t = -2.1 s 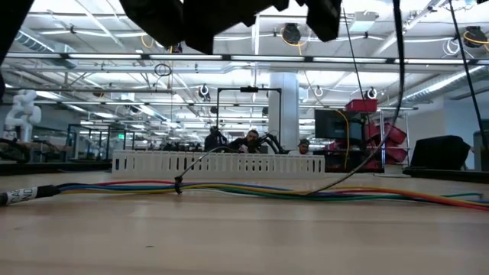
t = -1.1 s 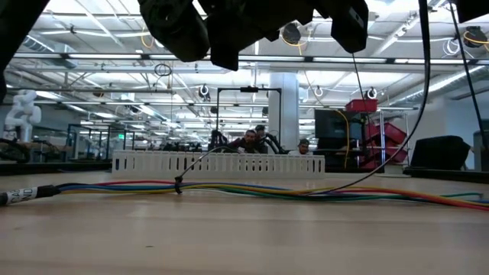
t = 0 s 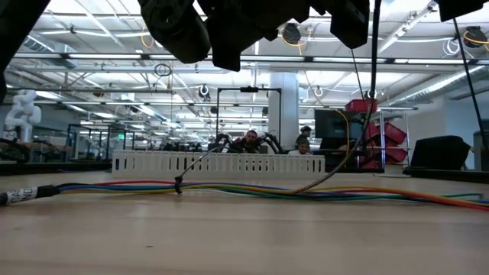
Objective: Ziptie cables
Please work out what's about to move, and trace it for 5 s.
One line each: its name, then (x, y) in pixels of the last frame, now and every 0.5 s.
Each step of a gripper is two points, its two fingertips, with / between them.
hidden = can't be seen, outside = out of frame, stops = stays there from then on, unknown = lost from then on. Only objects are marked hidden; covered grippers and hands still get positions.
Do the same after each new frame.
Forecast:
long black zip tie: (371, 105) (355, 111) (410, 101) (336, 96) (321, 99) (285, 112) (284, 121) (294, 115) (313, 107) (309, 105) (294, 116)
robot's left gripper: outside outside outside outside (293, 52)/(294, 51) (259, 100)/(260, 100) (273, 95)/(274, 95) (289, 81)/(290, 81) (238, 115)/(239, 116) (202, 74)/(203, 74) (208, 85)/(208, 84)
robot's right gripper: outside outside outside outside outside (271, 39)/(271, 39) (273, 61)/(273, 61) (285, 38)/(285, 38) outside (298, 27)/(298, 27) (282, 53)/(282, 53)

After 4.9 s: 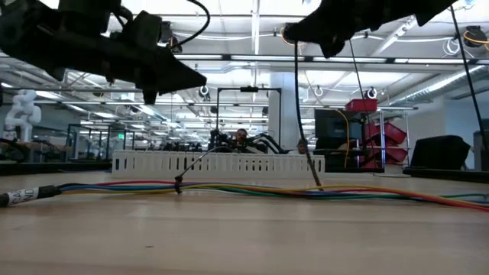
long black zip tie: (298, 113) (277, 127) (261, 115) (264, 122) (271, 125) (273, 126) (279, 133) (284, 142) (286, 154) (285, 166) (286, 173)
multicoloured wire bundle: (256, 191) (256, 191) (256, 191) (256, 191) (256, 191) (256, 191) (274, 184) (280, 182) (270, 187) (262, 189) (258, 189)
fastened black zip tie: (193, 164) (193, 164) (193, 164) (193, 164) (193, 164) (193, 164) (210, 141) (216, 133) (203, 148) (195, 154) (185, 166)
robot's left gripper: (206, 77)/(206, 76) (210, 89)/(210, 88) (210, 86)/(210, 86) (209, 85)/(209, 84) (193, 129)/(194, 125) (209, 164)/(215, 151) (234, 134)/(234, 133) (241, 104)/(241, 104) (224, 139)/(228, 132) (231, 93)/(234, 77) (161, 75)/(165, 64)
robot's right gripper: (284, 37)/(284, 37) (263, 67)/(263, 67) (257, 38)/(257, 38) (259, 47)/(259, 47) (266, 43)/(266, 43) (267, 43)/(267, 43) (268, 55)/(268, 55) (265, 76)/(265, 76) (266, 89)/(266, 89) (258, 111)/(258, 111) (257, 108)/(257, 108)

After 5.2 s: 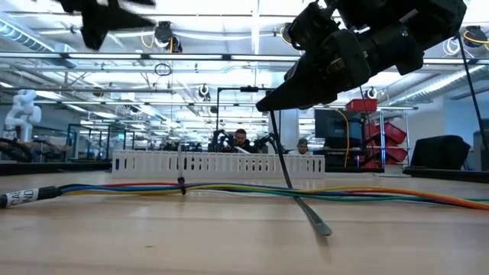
long black zip tie: (287, 176) (286, 180) (287, 182) (286, 183) (284, 183) (282, 182) (278, 185) (292, 190) (303, 195) (309, 201) (315, 208)
multicoloured wire bundle: (256, 189) (256, 189) (256, 189) (256, 189) (256, 189) (256, 189) (256, 189) (256, 189) (253, 191) (248, 193) (244, 200)
fastened black zip tie: (181, 171) (180, 171) (180, 171) (180, 171) (182, 171) (183, 171) (182, 171) (182, 171) (176, 174) (165, 178) (143, 185)
robot's left gripper: (157, 23)/(157, 5) (215, 79)/(220, 69) (244, 114)/(251, 108) (272, 116)/(281, 109) (275, 117)/(276, 116) (275, 118)/(275, 117) (265, 132)/(265, 132) (285, 136)/(285, 136) (291, 139)/(291, 139) (291, 131)/(291, 131) (318, 154)/(318, 154)
robot's right gripper: (256, 107)/(256, 107) (253, 98)/(253, 98) (250, 93)/(250, 93) (250, 92)/(250, 92) (250, 92)/(250, 92) (271, 107)/(270, 106) (364, 102)/(341, 109) (380, 120)/(352, 123) (381, 102)/(354, 109) outside/(456, 176) outside

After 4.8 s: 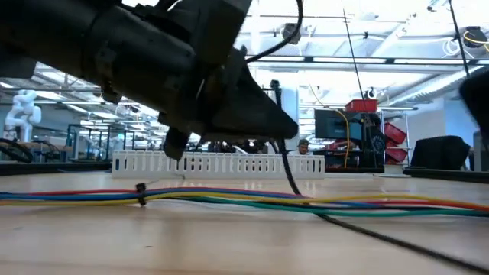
long black zip tie: (307, 205) (328, 213) (336, 216) (336, 217) (336, 218) (335, 218) (331, 212) (326, 181) (314, 132) (310, 124) (300, 119)
fastened black zip tie: (145, 186) (140, 185) (138, 184) (138, 184) (138, 184) (138, 184) (131, 184) hidden (122, 184) (122, 184) hidden
robot's left gripper: (294, 129)/(294, 129) (325, 166)/(325, 166) (327, 170)/(327, 170) (327, 170)/(327, 170) (328, 170)/(328, 170) (327, 171)/(327, 171) (324, 140)/(324, 140) (298, 113)/(298, 113) (305, 88)/(305, 88) (297, 94)/(297, 94) (283, 93)/(283, 93)
robot's right gripper: outside outside outside outside outside outside outside (358, 2)/(358, 2) (300, 53)/(300, 53) (303, 67)/(303, 67) (299, 78)/(299, 78)

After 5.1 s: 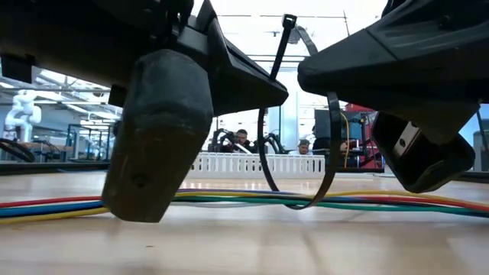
long black zip tie: (298, 118) (298, 118) (300, 118) (290, 115) (285, 110) (280, 105) (274, 114) (267, 122) (288, 105) (294, 110) (286, 106)
multicoloured wire bundle: (244, 197) (244, 197) (244, 196) (244, 196) (244, 190) (244, 184) (244, 182) (244, 180) (244, 176) (244, 182) (244, 184)
robot's left gripper: (283, 93)/(283, 93) (283, 93)/(283, 93) (285, 94)/(285, 94) (284, 93)/(284, 93) (281, 97)/(281, 97) (281, 88)/(281, 88) (276, 88)/(276, 88) (272, 87)/(272, 87) (281, 92)/(281, 92) (285, 88)/(285, 88) (289, 93)/(289, 93)
robot's right gripper: (299, 77)/(299, 77) (297, 76)/(297, 76) (296, 76)/(296, 76) (283, 68)/(283, 68) (281, 69)/(281, 69) (271, 55)/(271, 55) (257, 46)/(257, 46) (274, 70)/(274, 70) (308, 20)/(303, 40) (317, 70)/(309, 106) (285, 77)/(285, 77)

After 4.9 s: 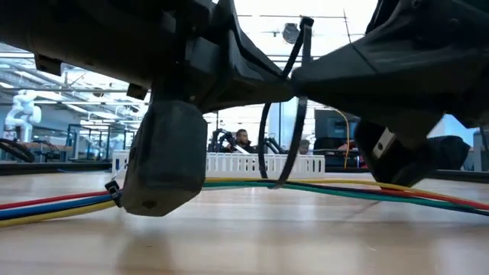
long black zip tie: (286, 105) (287, 108) (288, 111) (289, 113) (289, 113) (289, 113) (287, 118) (262, 189) (269, 210) (270, 202) (282, 204)
multicoloured wire bundle: (244, 183) (244, 189) (244, 195) (244, 199) stops
robot's left gripper: (291, 89)/(291, 89) (285, 93)/(285, 93) (288, 96)/(288, 96) (289, 97)/(289, 97) (290, 97)/(290, 97) (291, 98)/(291, 98) (292, 99)/(292, 99) (295, 100)/(295, 100) (296, 104)/(296, 104) (294, 118)/(294, 118) (287, 116)/(287, 116)
robot's right gripper: (290, 83)/(290, 83) (280, 64)/(280, 64) (325, 40)/(316, 68) (316, 87)/(303, 140) outside/(311, 10) (301, 14)/(294, 53) (296, 28)/(296, 30) (285, 3)/(285, 3) outside outside outside

